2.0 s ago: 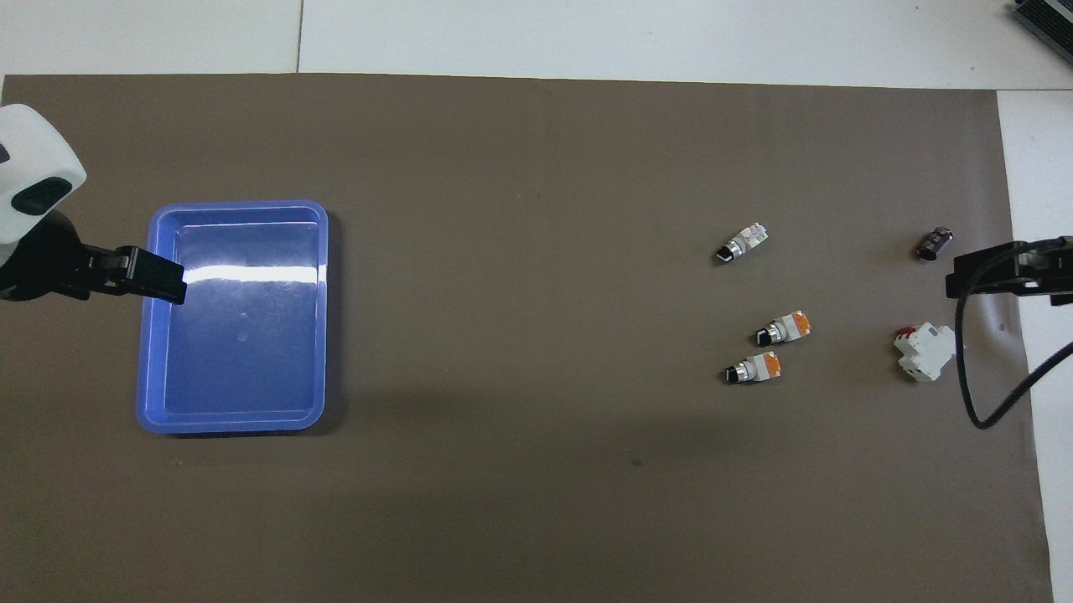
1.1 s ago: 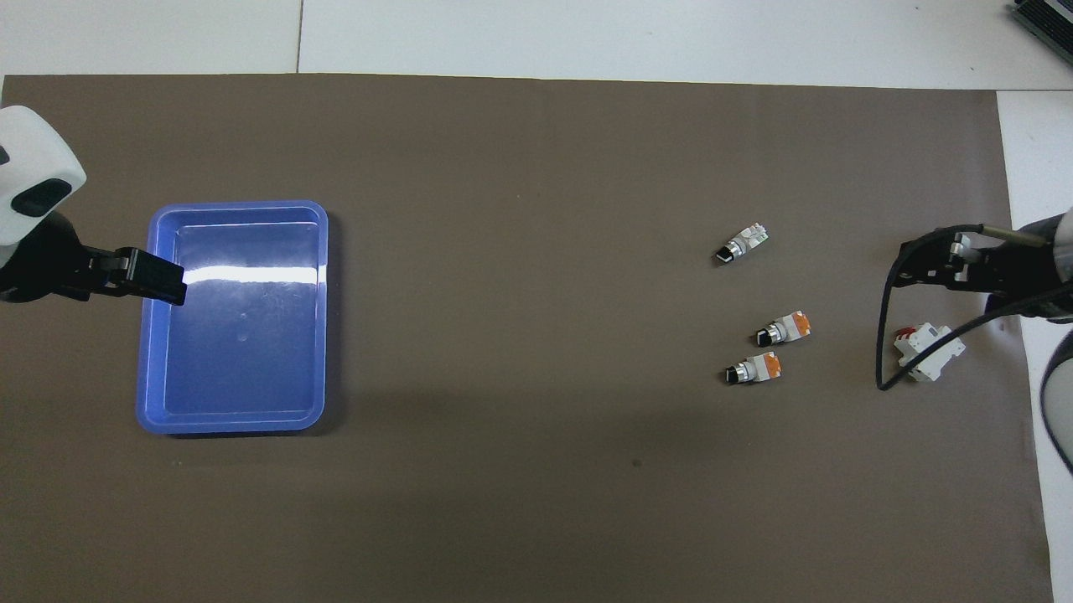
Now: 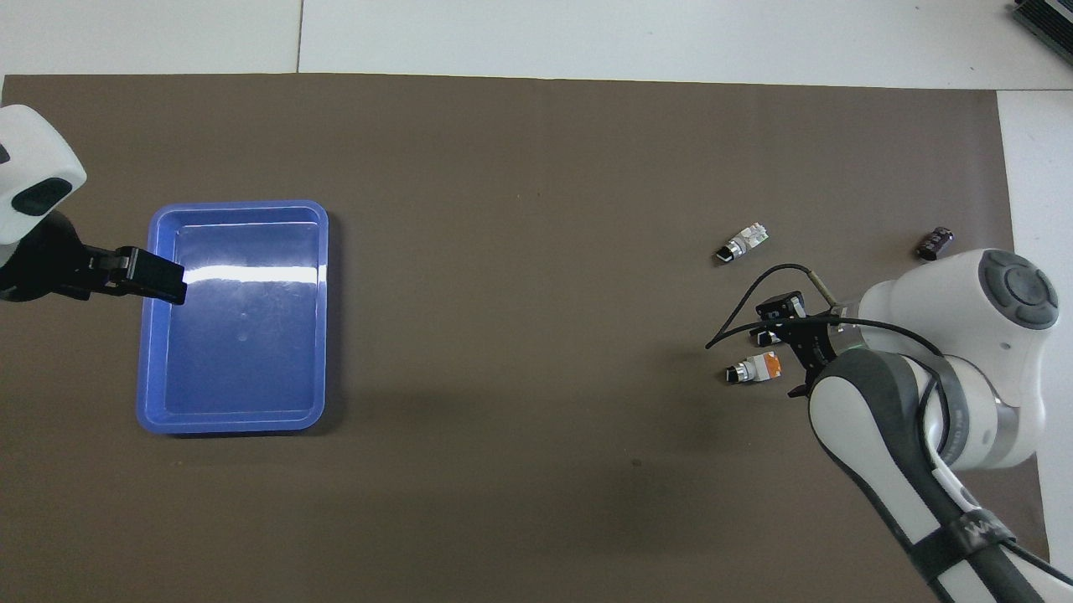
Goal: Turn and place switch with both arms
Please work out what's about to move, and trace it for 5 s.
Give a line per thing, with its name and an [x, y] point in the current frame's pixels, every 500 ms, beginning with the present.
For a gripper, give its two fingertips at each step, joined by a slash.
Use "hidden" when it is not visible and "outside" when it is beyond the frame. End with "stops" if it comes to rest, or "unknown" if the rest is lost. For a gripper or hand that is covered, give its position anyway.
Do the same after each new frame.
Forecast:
white and orange switch with black knob: [753, 368] [753, 369] [755, 375] [758, 374] [731, 364] [671, 344] [566, 295] [478, 304] [464, 309] stops
robot's left gripper: [175, 292]/[85, 289] [175, 292]/[85, 289] [175, 292]/[85, 289] [175, 292]/[85, 289] [175, 292]/[85, 289] [175, 292]/[85, 289] [181, 292]/[92, 288] [283, 281]/[217, 285] [335, 251]/[265, 267] [375, 251]/[309, 262] [386, 280]/[353, 275]
robot's right gripper: [788, 392]/[757, 335] [778, 408]/[756, 351] [777, 412]/[754, 359] [754, 391]/[746, 367] [754, 366]/[744, 337] [661, 360]/[653, 323] [552, 309]/[555, 268] [451, 335]/[455, 291] stops

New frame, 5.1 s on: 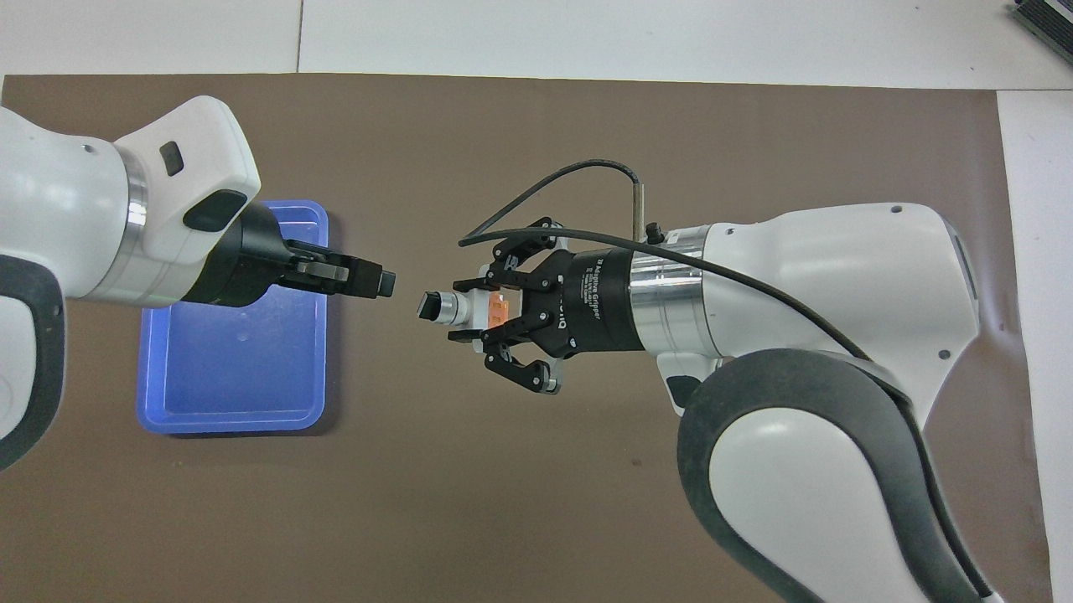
robot's left gripper: [389, 284]/[358, 277] [388, 298]/[366, 286] [383, 302]/[368, 285] [406, 300]/[391, 284] [422, 311]/[408, 295] [437, 307]/[425, 293] [432, 304]/[427, 299] [431, 305]/[427, 300] [431, 306]/[426, 304] [436, 308]/[431, 313] [446, 308]/[442, 316]

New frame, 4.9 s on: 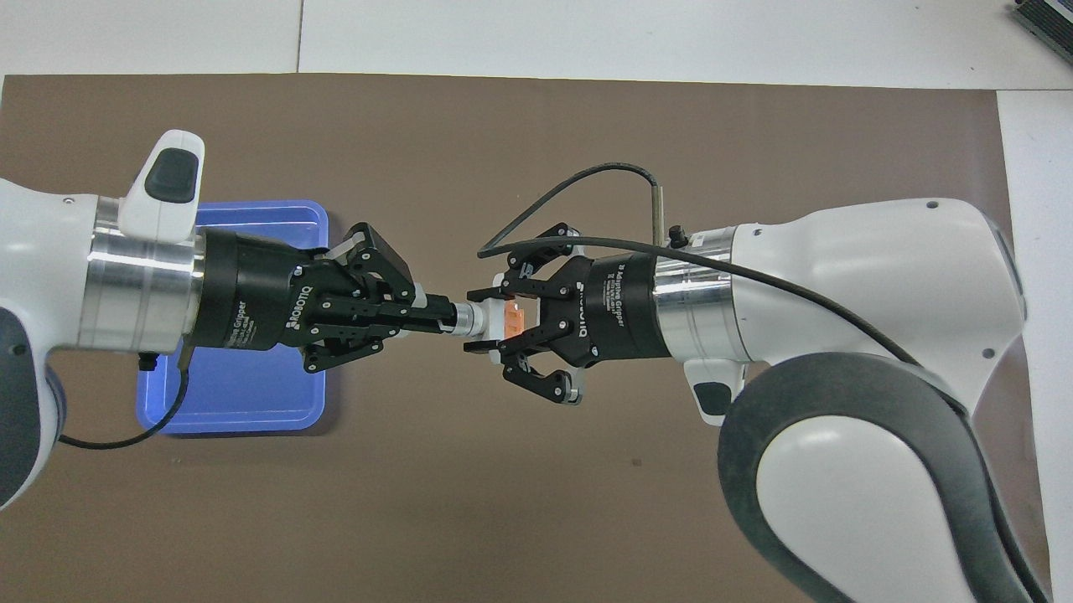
white and orange switch with black knob: [483, 318] [488, 311] [495, 304] [521, 316] [527, 321] [516, 331] [438, 364] [309, 391] [243, 394] [202, 379] [191, 379]
robot's left gripper: [445, 309]/[440, 317] [450, 301]/[447, 311] [458, 292]/[456, 303] [492, 310]/[489, 321] [495, 315]/[493, 326] [478, 316]/[476, 326] [421, 356]/[417, 364] [291, 389]/[286, 394] [216, 380]/[209, 383] [175, 377]/[169, 380] [181, 349]/[137, 363]
robot's right gripper: [469, 344]/[471, 300] [476, 337]/[478, 293] [483, 328]/[486, 284] [473, 355]/[476, 283] [475, 375]/[476, 276] [492, 382]/[487, 283] [516, 388]/[505, 287] [667, 389]/[618, 301] [844, 276]/[771, 238] [808, 230]/[746, 202] [830, 239]/[771, 208]

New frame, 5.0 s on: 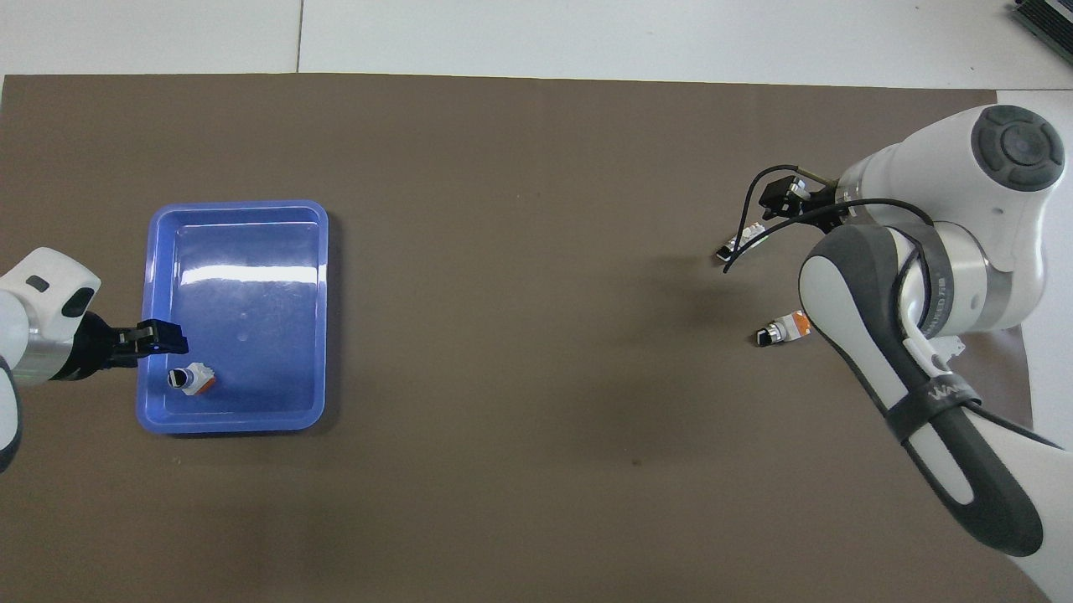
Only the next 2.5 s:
robot's left gripper: [180, 348]/[135, 361] [190, 290]/[116, 285] [176, 256]/[93, 243] [160, 246]/[76, 233] [135, 246]/[36, 228] [98, 281]/outside
robot's right gripper: [830, 239]/[771, 208] [902, 227]/[828, 208] [1014, 266]/[920, 245] [1039, 293]/[939, 272] [1035, 301]/[935, 285] [1029, 303]/[931, 291]

